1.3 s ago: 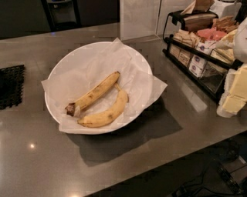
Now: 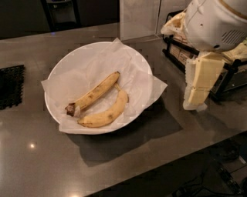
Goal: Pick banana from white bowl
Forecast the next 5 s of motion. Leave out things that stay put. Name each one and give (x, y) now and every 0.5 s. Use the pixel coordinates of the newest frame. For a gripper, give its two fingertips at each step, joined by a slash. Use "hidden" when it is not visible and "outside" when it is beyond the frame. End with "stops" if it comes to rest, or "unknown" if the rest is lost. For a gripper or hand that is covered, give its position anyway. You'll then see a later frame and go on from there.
robot gripper: (192, 107)/(162, 31) (165, 102)/(130, 21) (138, 90)/(103, 8) (134, 85)/(107, 14) (129, 80)/(110, 20) (126, 84)/(103, 35) (125, 85)/(103, 37) (116, 79)/(104, 50) (111, 73)/(105, 57) (108, 71)/(104, 62) (105, 75)/(101, 65)

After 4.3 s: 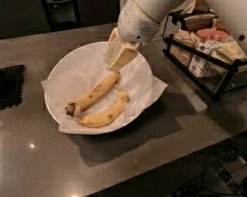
straight banana with dark stem: (94, 94) (94, 94) (94, 94) (94, 94) (94, 94) (94, 94) (94, 94) (94, 96) (95, 97) (99, 92) (107, 78)
white paper liner: (103, 89) (103, 89) (103, 89) (103, 89) (103, 89) (103, 89) (103, 89) (103, 91) (102, 93) (101, 94) (100, 92)
robot gripper: (109, 69)/(106, 61) (106, 74)/(102, 64) (103, 78)/(98, 68) (102, 80)/(96, 68) (103, 84)/(96, 66) (98, 92)/(92, 75) (93, 102)/(87, 87) (92, 108)/(87, 92) (94, 107)/(90, 92) (97, 101)/(94, 86) (100, 87)/(97, 70)

